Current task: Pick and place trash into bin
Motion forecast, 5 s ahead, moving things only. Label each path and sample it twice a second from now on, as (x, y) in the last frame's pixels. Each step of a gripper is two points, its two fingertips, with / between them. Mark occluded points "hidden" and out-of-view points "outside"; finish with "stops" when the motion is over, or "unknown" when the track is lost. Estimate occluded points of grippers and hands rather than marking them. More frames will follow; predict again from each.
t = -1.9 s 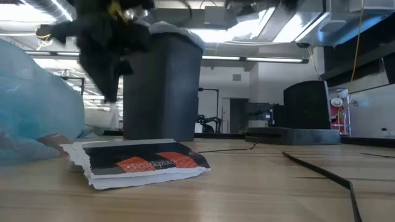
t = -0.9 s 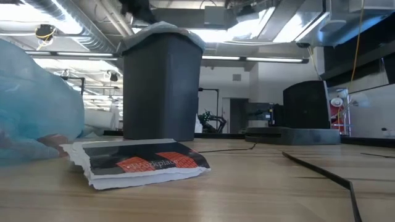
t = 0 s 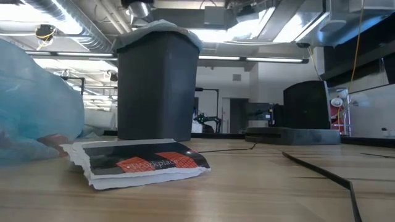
torn printed cardboard: (137, 163) (137, 163) (137, 163) (137, 163) (137, 163) (152, 157) (156, 159) (156, 163) (156, 168) stops
thin black plastic strip: (201, 152) (201, 152) (201, 152) (201, 152) (203, 154) hidden hidden hidden hidden (195, 27) (192, 31)
blue plastic bag: (36, 104) (36, 104) (32, 112) (26, 128) (28, 124) (35, 108) (39, 104) (41, 104) stops
robot's left gripper: (153, 1)/outside outside (103, 90)/(89, 81) (65, 142)/(48, 141) (66, 144)/(57, 145) (79, 113)/(78, 113) (129, 13)/(129, 12) outside (146, 26)/(149, 26) outside (114, 25)/(104, 6)
robot's right gripper: outside outside outside outside outside outside outside outside outside outside (252, 29)/(259, 59)

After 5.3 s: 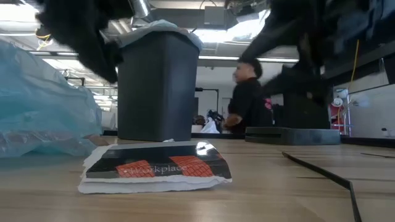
torn printed cardboard: (156, 168) (178, 157) (200, 147) (212, 112) (191, 7) hidden (173, 17) (144, 26) stops
white paper scrap: (172, 143) hidden hidden hidden (172, 143) (172, 143) (172, 143) (172, 143) (172, 143) (171, 143) (172, 125)
bent black plastic strap: (333, 178) (325, 178) (317, 178) (310, 177) stops
robot's left gripper: (113, 78)/(100, 65) (131, 132)/(118, 126) (138, 161)/(127, 161) (125, 99)/(114, 91) outside outside outside (127, 19)/(128, 13) (108, 42)/(103, 37) (104, 39)/(99, 34) (105, 39)/(99, 33)
robot's right gripper: (244, 61)/(255, 93) (197, 123)/(218, 154) (167, 123)/(184, 150) (185, 92)/(185, 92) outside outside (172, 3)/(179, 8) outside (188, 23)/(190, 37) (173, 124)/(180, 124) (178, 145)/(178, 145)

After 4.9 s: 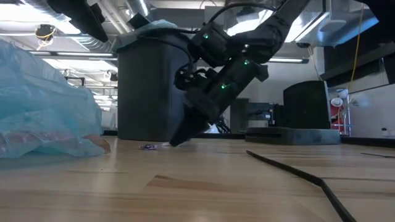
white paper scrap: (170, 144) (177, 52) hidden hidden hidden hidden hidden hidden hidden hidden hidden
purple candy wrapper: (149, 147) (149, 147) (149, 147) (149, 147) (149, 147) (149, 147) (149, 147) (164, 122) hidden hidden hidden
robot's left gripper: (105, 39)/(99, 33) (102, 19)/(97, 12) (109, 2)/outside (104, 6)/outside stops
robot's right gripper: (174, 143)/(175, 143) (184, 56)/(184, 57) outside outside/(183, 3) outside/(180, 0) (160, 87)/(165, 91) (144, 147)/(151, 147) (160, 121)/(161, 121) outside (170, 10)/(173, 13) outside

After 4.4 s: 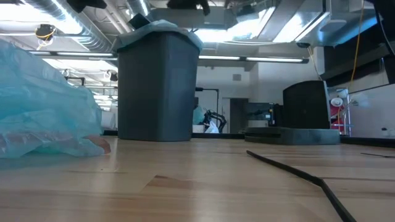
robot's left gripper: (105, 6)/outside (105, 6)/outside (105, 6)/outside (105, 6)/outside (105, 6)/outside (105, 6)/outside (105, 6)/outside (107, 3)/outside (108, 1)/outside (112, 2)/outside outside
robot's right gripper: (168, 4)/(169, 6) outside (224, 6)/(227, 21) (351, 99)/(341, 102) outside outside (332, 87)/(331, 87) outside (176, 2)/(177, 4) (176, 10)/(186, 21) (176, 15)/(184, 24)

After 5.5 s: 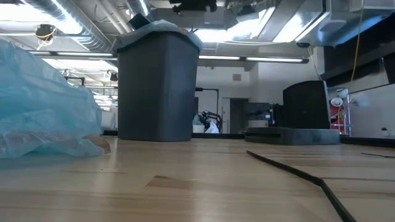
thin black plastic strip: (381, 155) (381, 155) (381, 155) (381, 155) (381, 155) (381, 155) (366, 124) (340, 73) hidden (174, 5) (180, 12)
robot's left gripper: outside (167, 9)/(170, 6) outside outside outside (120, 1)/outside (120, 1)/outside (120, 1)/outside outside outside outside
robot's right gripper: (171, 3)/(179, 10) outside/(178, 6) outside (308, 17)/(308, 35) outside outside outside (343, 94)/(343, 94) outside outside outside

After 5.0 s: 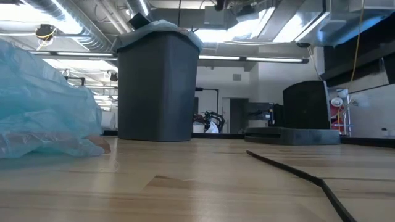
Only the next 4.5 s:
bent black plastic strap: (309, 177) (309, 177) (309, 177) (309, 177) (309, 177) (283, 189) (310, 176) (310, 152) (262, 54) (187, 2)
thin black plastic strip: (180, 12) (174, 14) (170, 15) hidden hidden hidden hidden hidden hidden hidden
robot's right gripper: outside (172, 22)/(172, 22) (176, 8)/(182, 15) outside (253, 57)/(254, 75) (264, 153)/(272, 155) (260, 162)/(267, 162) (263, 147)/(263, 147) (196, 36)/(196, 36) outside

